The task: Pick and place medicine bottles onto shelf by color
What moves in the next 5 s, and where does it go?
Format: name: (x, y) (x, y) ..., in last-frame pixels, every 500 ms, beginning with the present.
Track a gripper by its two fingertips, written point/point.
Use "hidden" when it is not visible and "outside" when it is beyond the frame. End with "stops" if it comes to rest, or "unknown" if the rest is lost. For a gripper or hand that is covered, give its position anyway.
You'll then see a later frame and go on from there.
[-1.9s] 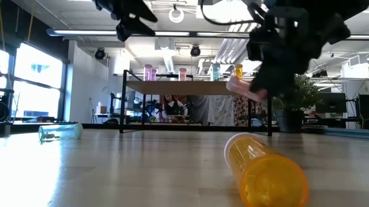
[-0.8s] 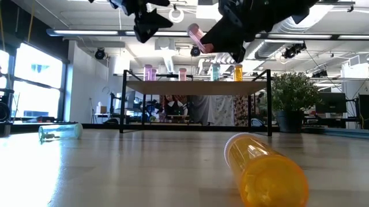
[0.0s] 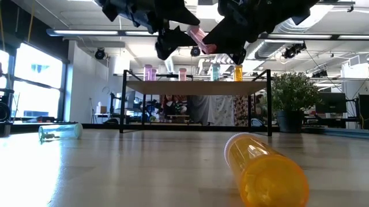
pink medicine bottle: (201, 39) (202, 40) (202, 40) (199, 45) (196, 51) (185, 52) (168, 48) (167, 44) (168, 54) (170, 64) (178, 65)
robot's left gripper: (198, 42)/(198, 24) (201, 41)/(201, 24) (200, 38)/(200, 27) (200, 37)/(200, 27) (199, 41)/(199, 31) (186, 49)/(186, 42) (168, 45)/(169, 40) (167, 40)/(168, 37) (170, 48)/(170, 45) (171, 59)/(172, 57) (177, 53)/(177, 50)
robot's right gripper: (204, 44)/(204, 51) (205, 45)/(204, 51) (205, 45)/(204, 51) (205, 45)/(204, 52) (204, 41)/(204, 57) (201, 35)/(205, 52) (203, 38)/(209, 51) (203, 39)/(210, 51) (201, 21)/(206, 31) (207, 24)/(212, 32) (207, 25)/(213, 33)

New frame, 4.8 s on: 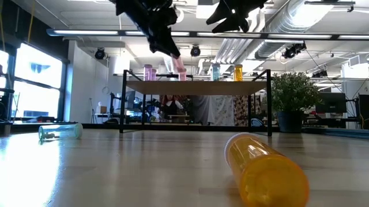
pink medicine bottle: (178, 63) (179, 67) (179, 71) stops
robot's left gripper: (178, 57)/(179, 55) (178, 60)/(178, 58) (180, 63)/(181, 62) (179, 69)/(180, 67) (179, 69)/(180, 67) (180, 68)/(181, 67) (180, 68)/(181, 67) (181, 60)/(182, 59) (173, 40)/(175, 35) (167, 34)/(165, 27) (146, 32)/(142, 19)
robot's right gripper: (207, 24)/(212, 32) (209, 28)/(214, 35) (209, 28)/(214, 35) (209, 28)/(214, 35) (209, 28)/(214, 35) (209, 28)/(214, 35) (209, 28)/(214, 35) (208, 27)/(214, 35) (209, 23)/(215, 35) outside/(228, 14) outside

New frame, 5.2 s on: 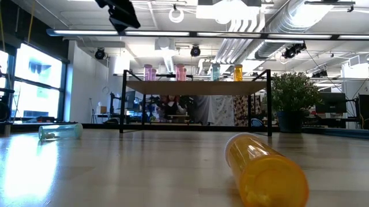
orange medicine bottle: (265, 171) (263, 171) (264, 171) (266, 171) (266, 172) (269, 172) (287, 170) (232, 150) (205, 107) (196, 49) hidden
robot's left gripper: (138, 26)/(133, 14) (136, 17)/(130, 4) (133, 24)/(127, 13) (129, 17)/(122, 7) (129, 19)/(123, 9) (129, 19)/(123, 9) (129, 19)/(123, 9) (129, 19)/(123, 10) (128, 18)/(121, 10) (125, 11)/(118, 2) (126, 6)/outside
robot's right gripper: outside outside outside/(266, 8) (233, 61)/(278, 84) (214, 121)/(265, 143) (217, 159)/(272, 179) (237, 167)/(271, 179) (203, 154)/(228, 164) (164, 78)/(179, 89) (185, 37)/(194, 45) (221, 4)/(228, 9)

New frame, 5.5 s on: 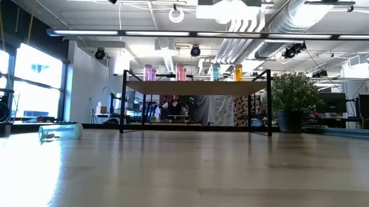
orange medicine bottle: hidden hidden (284, 19) (275, 42) (260, 48) (246, 50) (240, 56) (240, 63) (240, 68) (239, 71) (238, 71)
robot's left gripper: outside (140, 0)/outside (141, 2)/outside (140, 6)/(141, 2) (139, 9)/(140, 6) (139, 9)/(140, 6) (138, 10)/(140, 6) (134, 13)/(137, 12) stops
robot's right gripper: outside outside (280, 9)/(285, 11) (270, 35)/(276, 38) (255, 42)/(260, 44) (241, 43)/(247, 45) (236, 46)/(242, 48) (236, 55)/(242, 57) (235, 61)/(241, 63) (235, 66)/(241, 66) (233, 66)/(241, 67)

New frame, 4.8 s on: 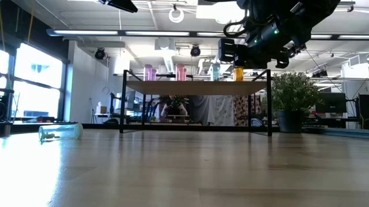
robot's left gripper: (135, 12)/(138, 12) (135, 12)/(138, 12) (135, 12)/(138, 12) (135, 12)/(138, 12) (135, 12)/(138, 12) (136, 12)/(139, 10) (137, 26)/(140, 23) (132, 32)/(136, 30) stops
robot's right gripper: (234, 66)/(240, 67) (234, 64)/(244, 65) (232, 62)/(245, 65) (231, 60)/(244, 63) (230, 50)/(244, 54) (239, 19)/(251, 24) outside (235, 4)/(245, 11) (228, 32)/(240, 39) (229, 50)/(243, 55) (230, 64)/(244, 66)

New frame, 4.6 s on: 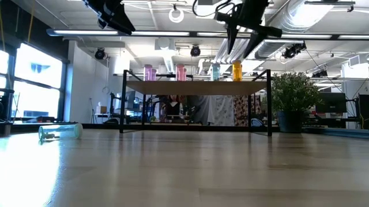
robot's right gripper: (229, 54)/(243, 58) (231, 67)/(245, 69) (233, 67)/(247, 69) (237, 68)/(252, 69) (233, 62)/(247, 63) (229, 50)/(241, 52) (233, 56)/(242, 58) (233, 62)/(242, 64) (234, 67)/(243, 69) (236, 68)/(245, 69) (233, 68)/(242, 69)

